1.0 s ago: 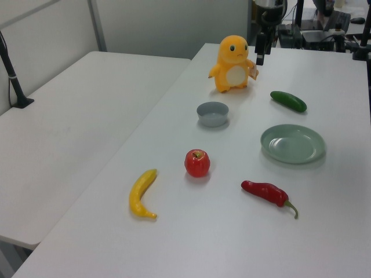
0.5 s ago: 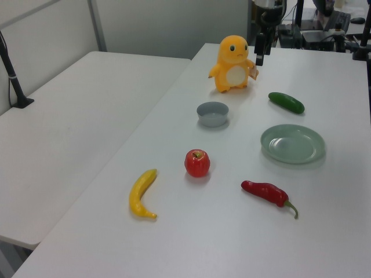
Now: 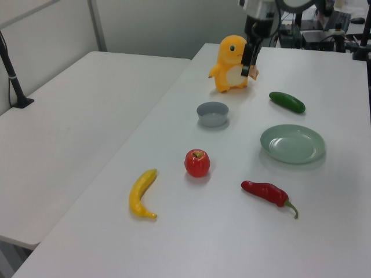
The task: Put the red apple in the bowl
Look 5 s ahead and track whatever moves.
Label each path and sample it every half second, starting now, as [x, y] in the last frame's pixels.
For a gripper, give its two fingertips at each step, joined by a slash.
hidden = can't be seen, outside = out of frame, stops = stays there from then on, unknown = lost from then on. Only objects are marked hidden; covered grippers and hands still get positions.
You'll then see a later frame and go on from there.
red apple: [197, 163] [197, 163] [197, 163] [197, 163] [197, 163] [197, 163] [195, 158] [196, 135] [202, 98] [222, 78] [229, 83]
gripper: [252, 65]/[245, 75] [235, 87]/[230, 99] [213, 124]/[208, 137] [207, 139]/[202, 155] [199, 144]/[194, 160] [198, 153]/[195, 169] [198, 152]/[194, 168] [196, 130]/[190, 143] [204, 89]/[195, 99] [227, 71]/[216, 81] [236, 74]/[227, 85]

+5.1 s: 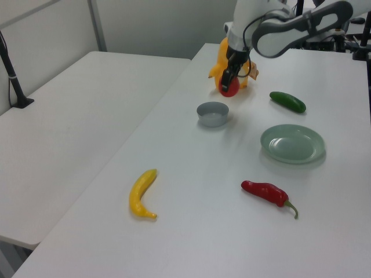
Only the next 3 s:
red apple: [229, 86] [215, 100] [212, 107] stops
gripper: [234, 79]/[225, 90] [218, 93]/[211, 104] [215, 98]/[208, 111] [215, 93]/[207, 106] [241, 75]/[232, 88] [262, 54]/[251, 65] [269, 56]/[258, 67]

